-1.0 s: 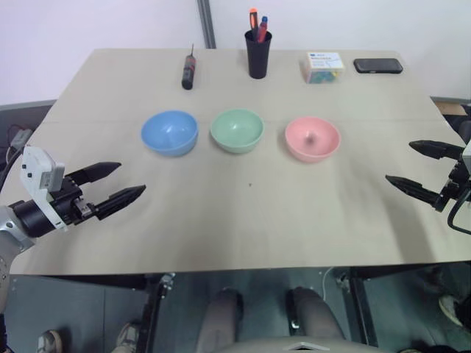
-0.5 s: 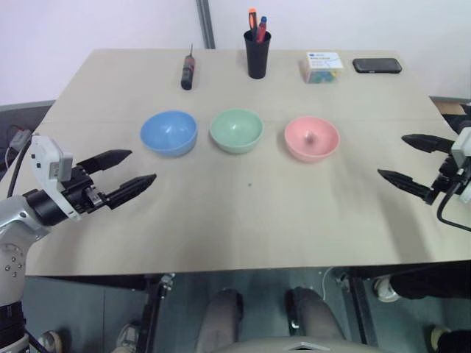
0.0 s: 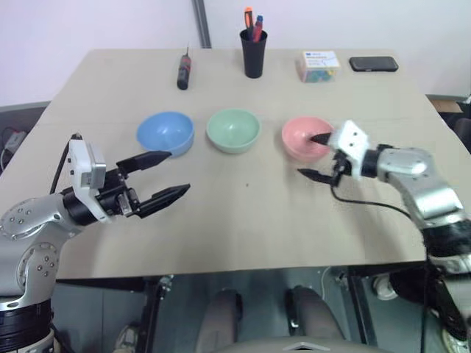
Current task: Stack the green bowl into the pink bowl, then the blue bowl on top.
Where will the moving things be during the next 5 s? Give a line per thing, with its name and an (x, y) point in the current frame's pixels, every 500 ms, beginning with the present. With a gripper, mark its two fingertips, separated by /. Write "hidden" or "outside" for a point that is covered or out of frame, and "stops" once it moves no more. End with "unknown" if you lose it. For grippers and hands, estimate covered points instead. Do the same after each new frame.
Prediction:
pink bowl: (308, 138) (305, 137) (307, 159) (309, 177) (315, 178) stops
green bowl: (233, 130) (230, 130) (231, 130) (233, 129) (240, 129) (256, 134) (301, 147) (320, 168) stops
blue bowl: (166, 134) (162, 135) (163, 134) (166, 133) (173, 131) (171, 131) (171, 130) (173, 130) (177, 129) (177, 124) (173, 114)
left gripper: (172, 153)/(191, 185) (173, 159)/(193, 190) (177, 155)/(197, 184) (182, 148)/(204, 176) (214, 130)/(225, 158) (250, 145)/(252, 160) (293, 165)/(291, 174) (278, 167)/(274, 182) (187, 143)/(191, 162) (181, 137)/(181, 148) (182, 130)/(182, 139)
right gripper: (309, 139)/(297, 170) (294, 148)/(291, 158) (292, 170)/(289, 188) (294, 179)/(288, 214) (333, 152)/(312, 187) (363, 157)/(334, 187) (385, 178)/(352, 206) (377, 174)/(345, 204) (325, 146)/(304, 187) (312, 147)/(295, 187) (315, 148)/(297, 186)

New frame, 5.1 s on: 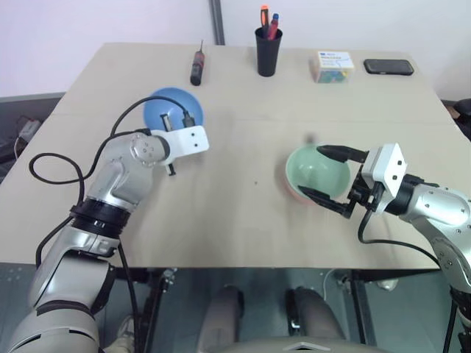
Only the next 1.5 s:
green bowl: (319, 171) (321, 173) (315, 175) (309, 173)
blue bowl: (173, 113) (256, 118) (318, 173) (311, 168)
left gripper: (182, 129)/(183, 138) (256, 138)/(258, 147) (301, 167)/(296, 185) (251, 138)/(263, 166)
right gripper: (316, 148)/(297, 186) (350, 156)/(324, 188) (377, 174)/(344, 202) (380, 178)/(353, 204)

